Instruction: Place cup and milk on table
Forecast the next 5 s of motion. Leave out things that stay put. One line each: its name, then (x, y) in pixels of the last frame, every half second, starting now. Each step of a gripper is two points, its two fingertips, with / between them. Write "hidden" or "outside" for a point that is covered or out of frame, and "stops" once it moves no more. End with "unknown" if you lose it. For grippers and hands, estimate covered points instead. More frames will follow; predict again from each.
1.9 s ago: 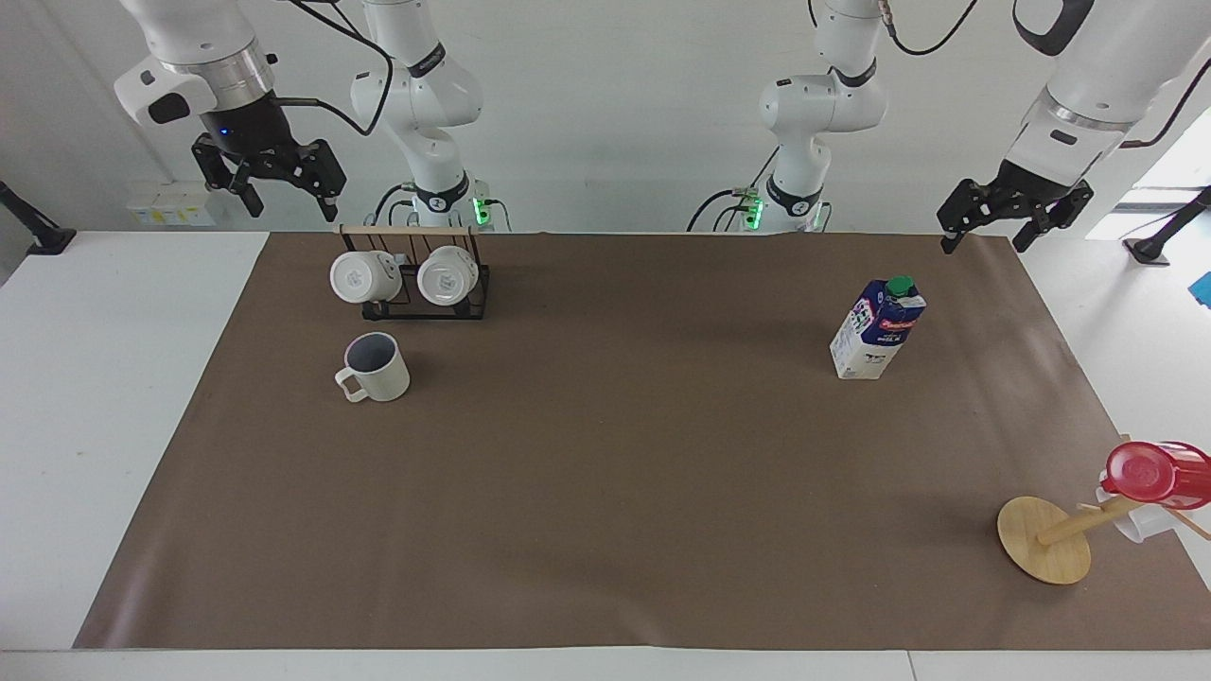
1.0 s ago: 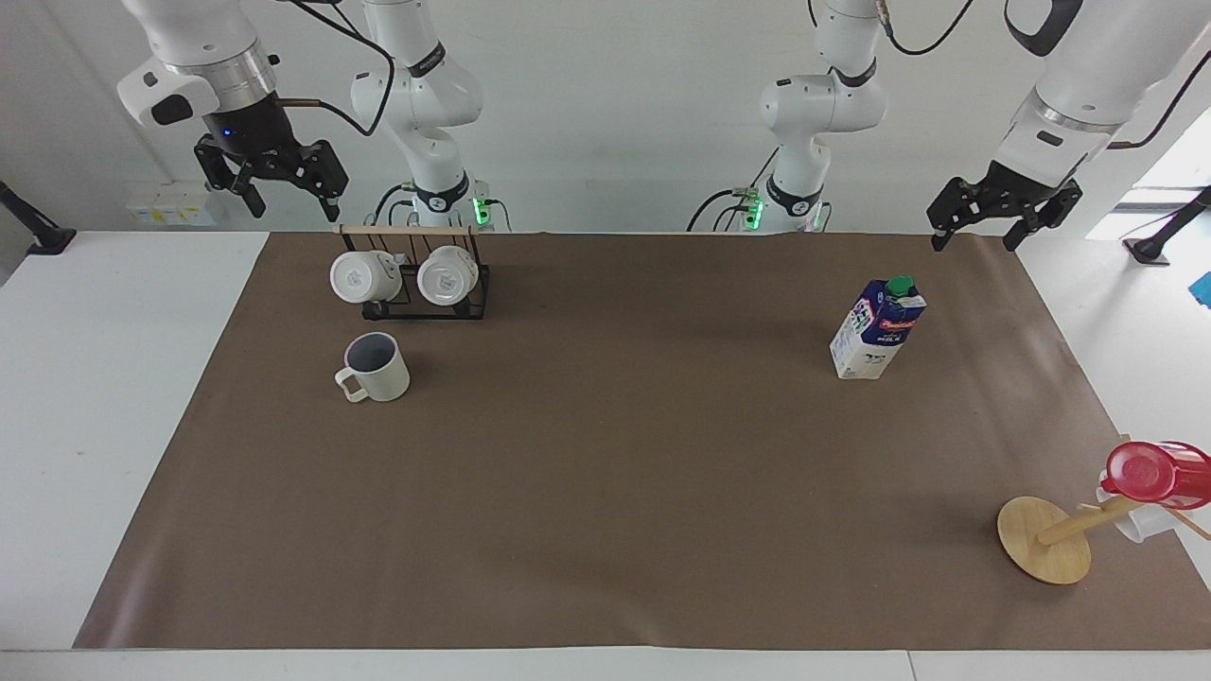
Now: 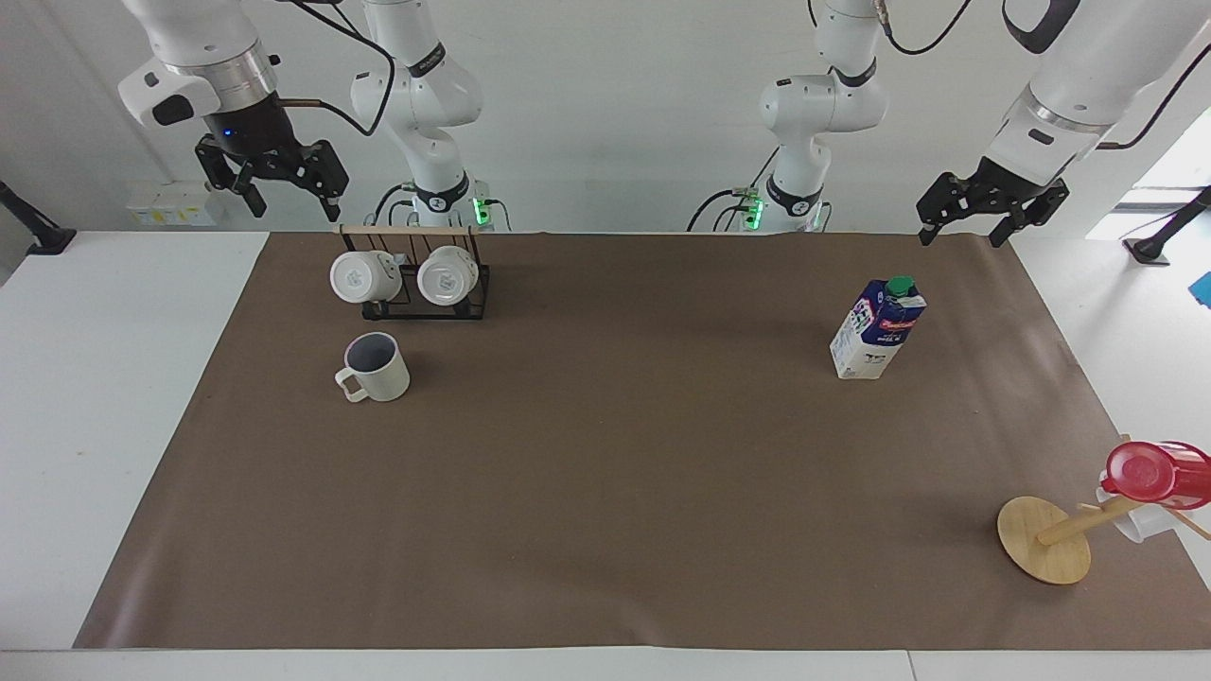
robot's right gripper: (263, 212)/(332, 217) (264, 214)/(333, 218) (266, 216)/(335, 220) (269, 232)/(337, 236) (306, 302)/(368, 305) (353, 353)/(410, 354) (362, 362)/(416, 363) (365, 374)/(417, 375) (369, 377)/(416, 379) (389, 381)/(405, 381) (396, 384)/(399, 384)

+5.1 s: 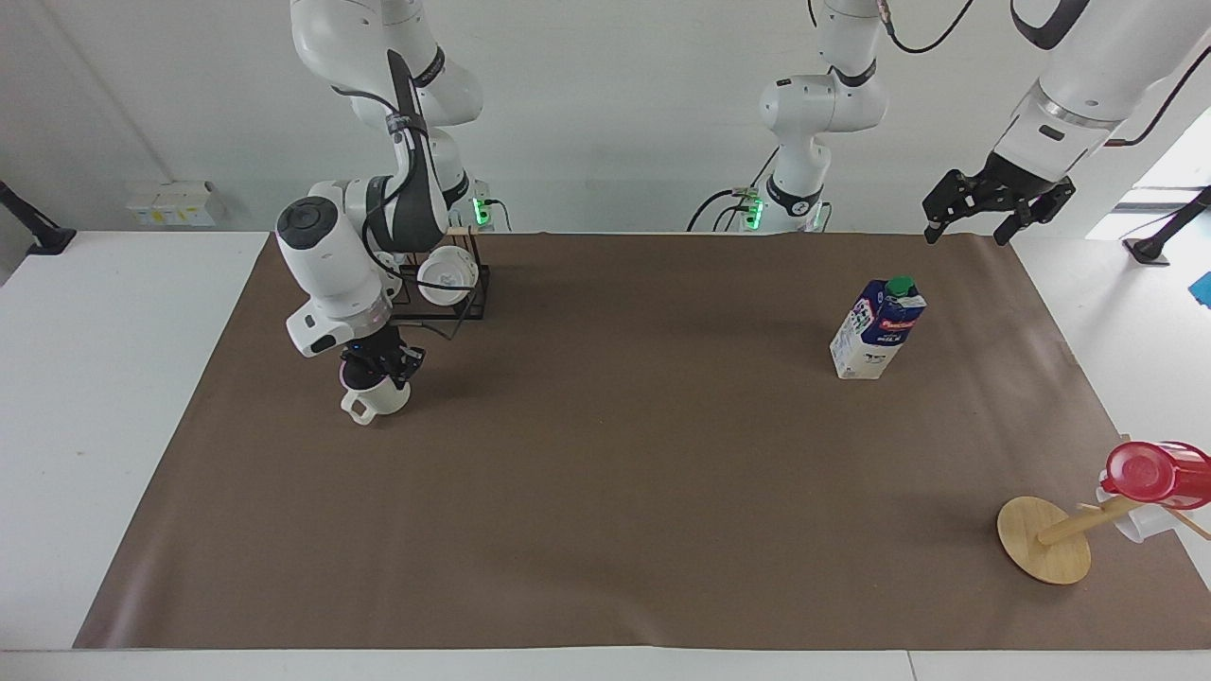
white mug with dark interior: (376, 388) (440, 387) (517, 371) (576, 363) (594, 360) stops
robot's left gripper: (934, 238)/(998, 239) (935, 238)/(999, 239) (934, 237)/(999, 238) (923, 241)/(985, 241) (899, 259)/(957, 259) (886, 274)/(942, 276) (880, 288)/(936, 291) (874, 296)/(929, 299) (876, 301)/(933, 307) (874, 304)/(930, 310) (878, 307)/(922, 312)
robot's right gripper: (398, 386)/(400, 386) (462, 390)/(464, 391) (539, 374)/(541, 375) (600, 370)/(602, 371) (618, 369)/(621, 370) (620, 369)/(622, 370) (607, 362)/(636, 374) (595, 345)/(646, 358) (523, 310)/(580, 321) (415, 300)/(475, 311) (322, 289)/(385, 300)

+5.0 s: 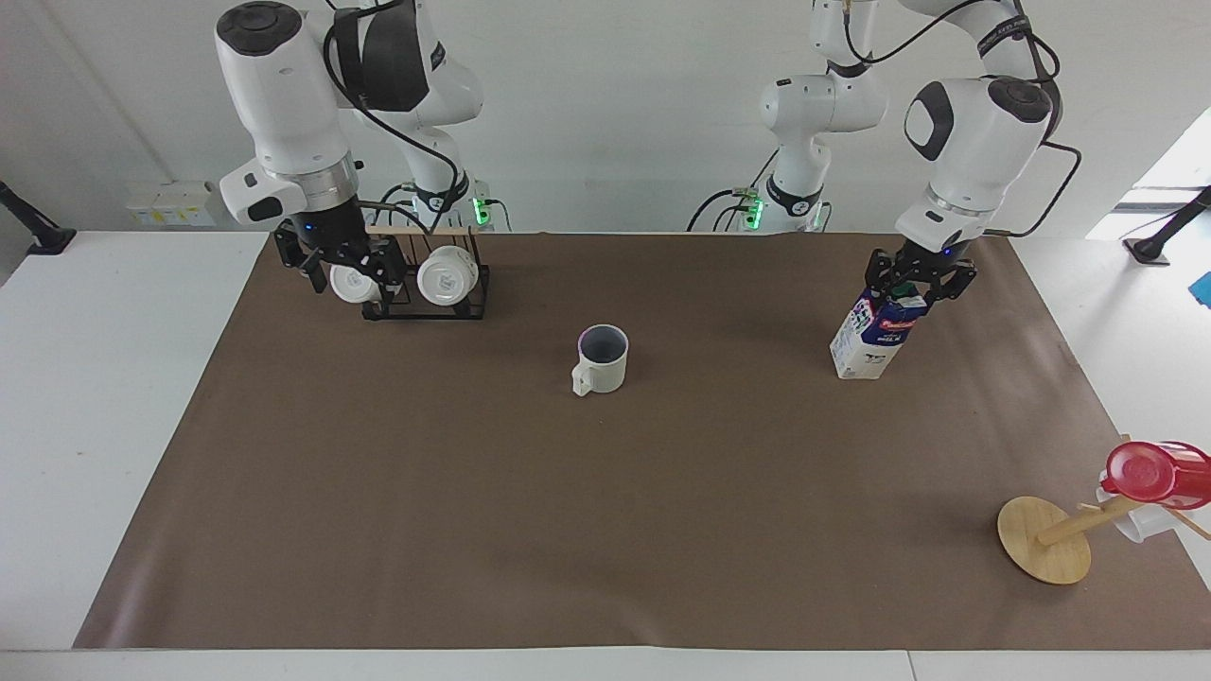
blue and white milk carton: (876, 329) (876, 329) (876, 329) (809, 318) (762, 323) (724, 338) (712, 344) (696, 339) (691, 340) stops
robot's left gripper: (878, 307)/(922, 312) (885, 309)/(914, 313) (884, 305)/(911, 307) (815, 293)/(841, 292) (762, 296)/(788, 294) (717, 316)/(742, 315) (708, 318)/(733, 316) (695, 315)/(720, 313) (683, 319)/(708, 317) stops
robot's right gripper: (324, 290)/(387, 301) (282, 258)/(346, 267) (251, 211)/(320, 218) (262, 213)/(331, 220) (271, 212)/(338, 218) (258, 216)/(322, 224) (267, 217)/(333, 223) stops

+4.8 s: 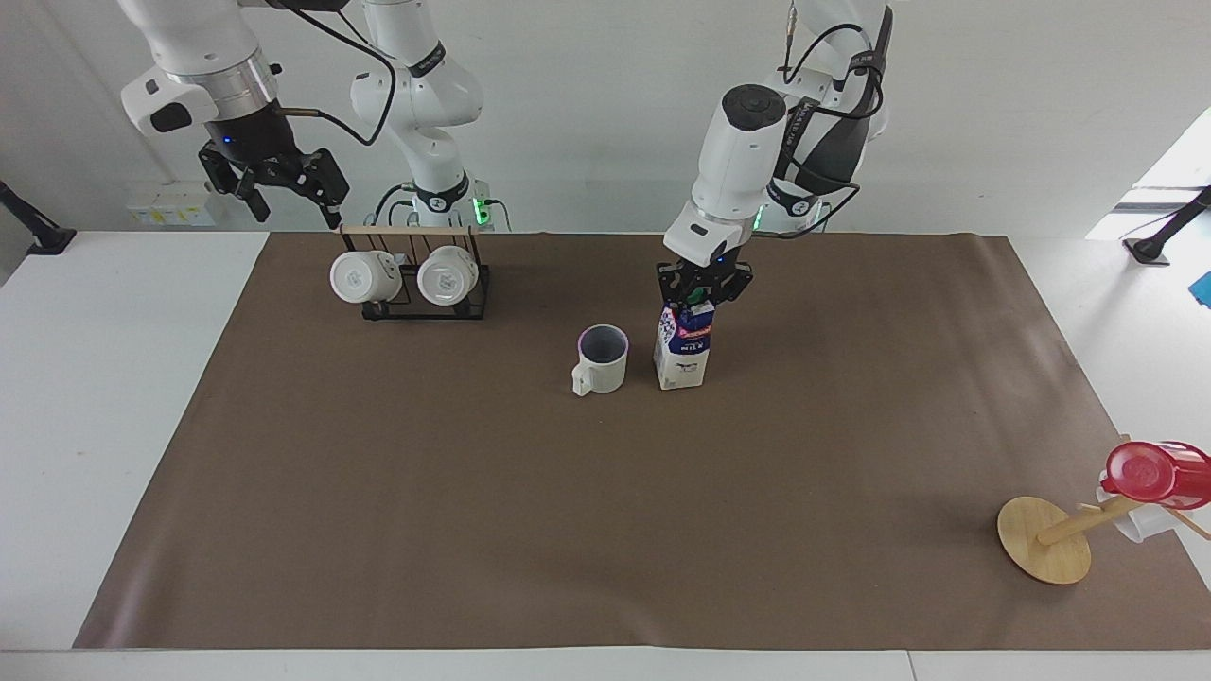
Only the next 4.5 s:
robot's left gripper: (678, 316)/(707, 316) (674, 315)/(711, 315) (669, 308)/(723, 308) (702, 294)/(759, 292) (796, 277)/(858, 275) (869, 257)/(932, 256) (896, 240)/(960, 240) (908, 240)/(972, 240) stops

